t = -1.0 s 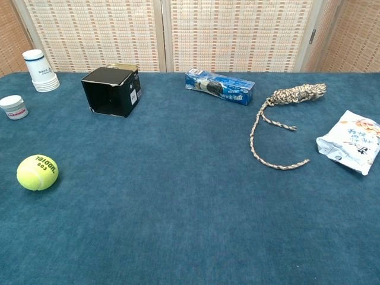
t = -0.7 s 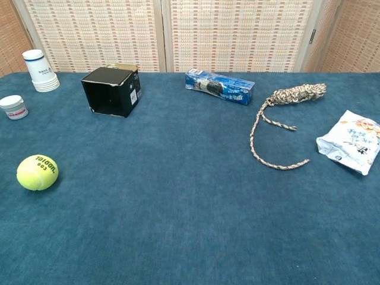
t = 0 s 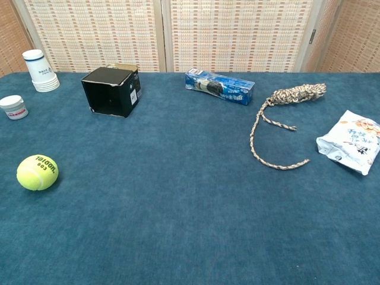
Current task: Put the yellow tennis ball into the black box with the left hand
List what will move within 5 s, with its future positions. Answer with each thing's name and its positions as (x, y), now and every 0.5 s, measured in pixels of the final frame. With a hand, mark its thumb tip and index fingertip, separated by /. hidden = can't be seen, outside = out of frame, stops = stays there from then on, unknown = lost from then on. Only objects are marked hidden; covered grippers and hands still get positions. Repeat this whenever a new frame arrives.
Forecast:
yellow tennis ball: (37, 172) (37, 172) (37, 172) (37, 172) (40, 169) (58, 154) (79, 137) (88, 129) (97, 121) (108, 115) (112, 103)
silver and black robot hand: outside outside (3, 230)/(1, 220) (18, 212)/(12, 201) (35, 202)/(27, 193) (54, 184)/(47, 176) (70, 164)/(63, 157) (88, 154)/(81, 147) (98, 140)/(94, 130) (113, 133)/(115, 112) (112, 124)/(117, 98)

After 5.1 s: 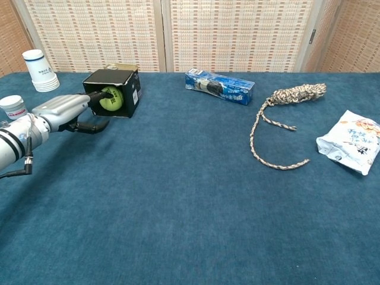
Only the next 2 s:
silver and black robot hand: (109, 121)/(112, 96) (106, 125)/(111, 99) (86, 118)/(92, 93) (21, 121)/(33, 102) outside

